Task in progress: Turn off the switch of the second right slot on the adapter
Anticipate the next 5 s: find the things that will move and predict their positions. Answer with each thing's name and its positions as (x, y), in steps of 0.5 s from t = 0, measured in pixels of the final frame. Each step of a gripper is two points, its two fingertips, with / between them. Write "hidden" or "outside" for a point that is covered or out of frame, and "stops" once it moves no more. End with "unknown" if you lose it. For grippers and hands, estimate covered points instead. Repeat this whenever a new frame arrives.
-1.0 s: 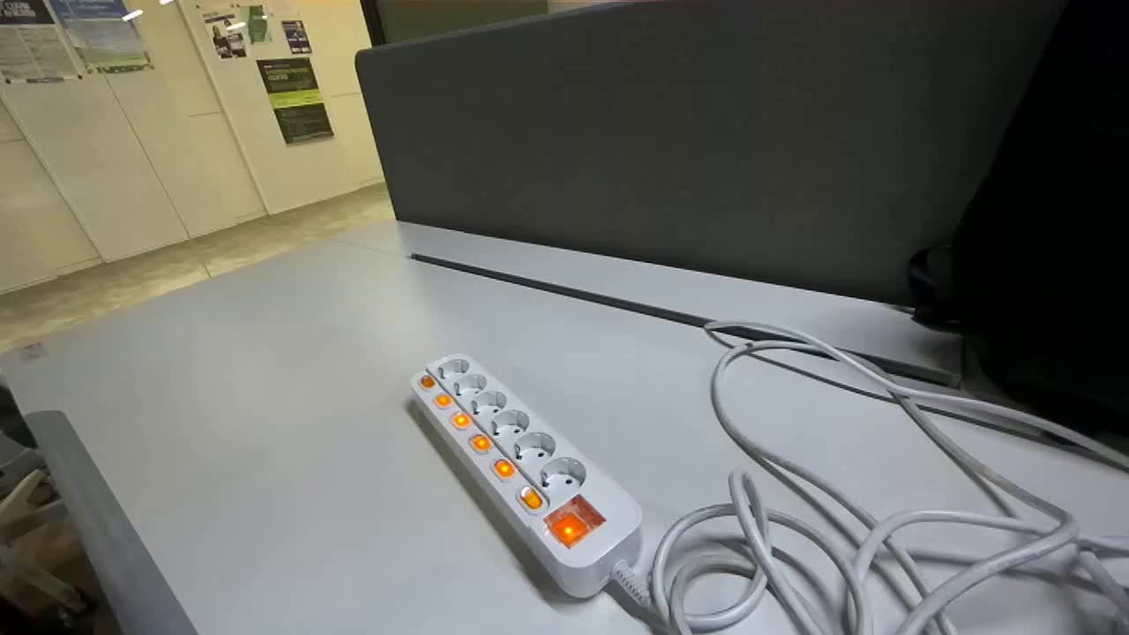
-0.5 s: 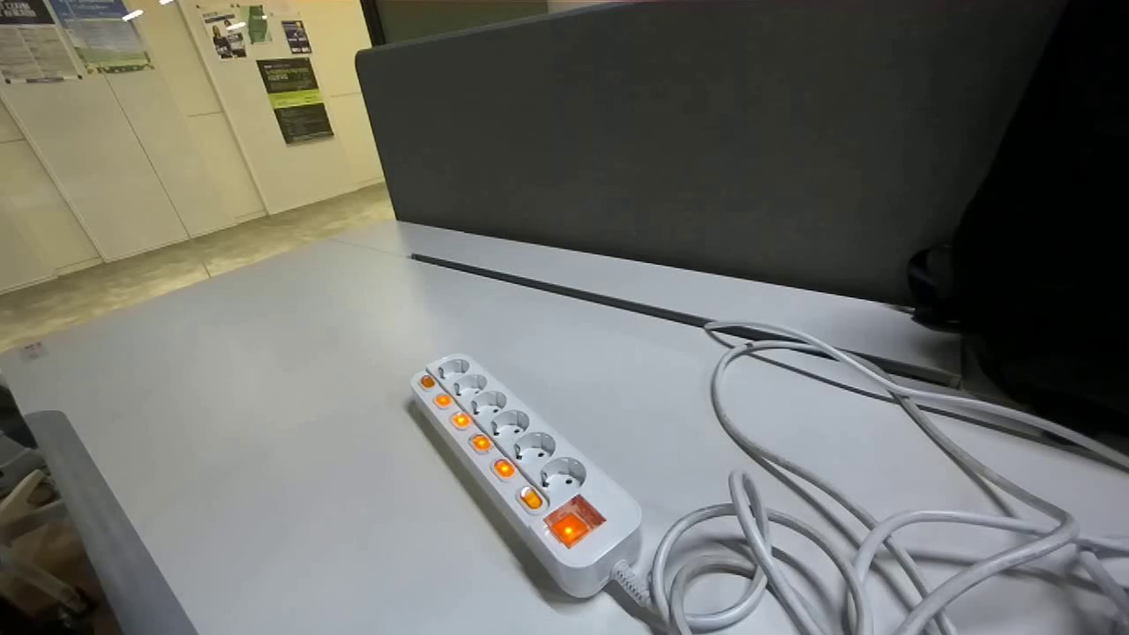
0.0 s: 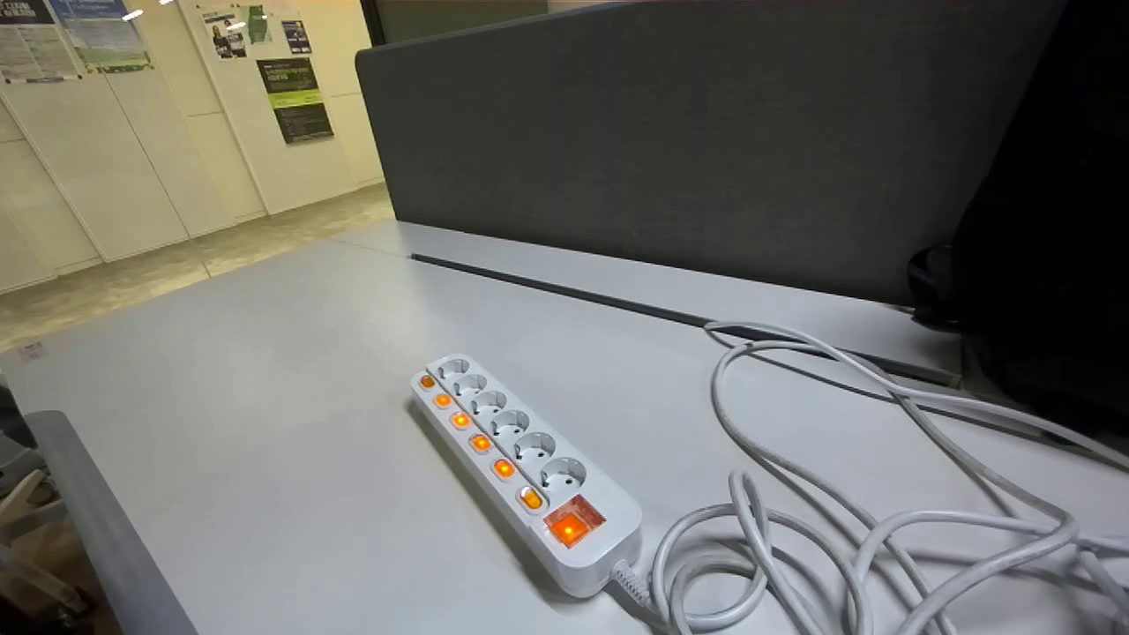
black robot gripper: outside (150, 78)/(406, 85) (342, 290)/(496, 337) (380, 378)/(475, 430) (418, 405)/(480, 439) (455, 432)/(484, 448) (481, 450)/(489, 455) (490, 459)/(499, 464) (497, 471)/(506, 475) stops

